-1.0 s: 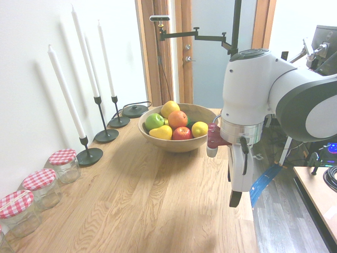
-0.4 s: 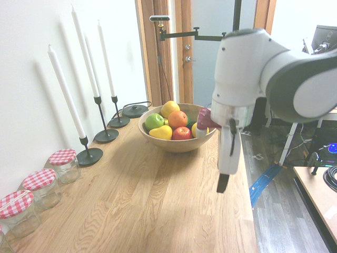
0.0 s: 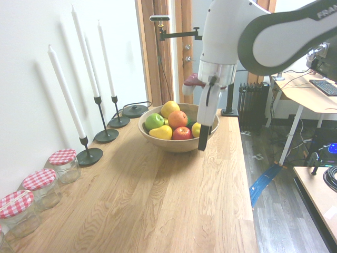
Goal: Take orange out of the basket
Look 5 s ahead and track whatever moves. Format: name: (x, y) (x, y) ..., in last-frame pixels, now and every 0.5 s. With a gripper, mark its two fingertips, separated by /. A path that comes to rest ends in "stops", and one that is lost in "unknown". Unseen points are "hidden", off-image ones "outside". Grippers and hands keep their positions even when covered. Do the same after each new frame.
orange: (178, 120) (178, 120) (178, 120) (177, 119) (176, 118) (174, 116) (167, 112) (148, 107) (137, 147) (147, 178) (153, 192)
large yellow lemon: (170, 110) (170, 110) (170, 110) (166, 109) (162, 109) (159, 109) (159, 108) (164, 110) (164, 110) hidden hidden
gripper: (206, 132)/(201, 146) (199, 112)/(192, 122) (188, 107)/(179, 115) (188, 112)/(180, 120) (188, 116)/(180, 124) (183, 116)/(177, 123) (176, 111)/(171, 117) (156, 104)/(150, 112) (148, 142)/(144, 156) (157, 171)/(154, 188) (162, 184)/(160, 201)

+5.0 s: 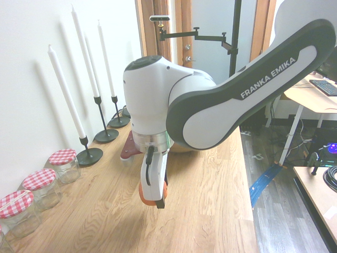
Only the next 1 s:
orange: (153, 192) (158, 199) (158, 200)
gripper: (162, 184)/(160, 201) (167, 191)/(165, 208) (168, 192)/(165, 209)

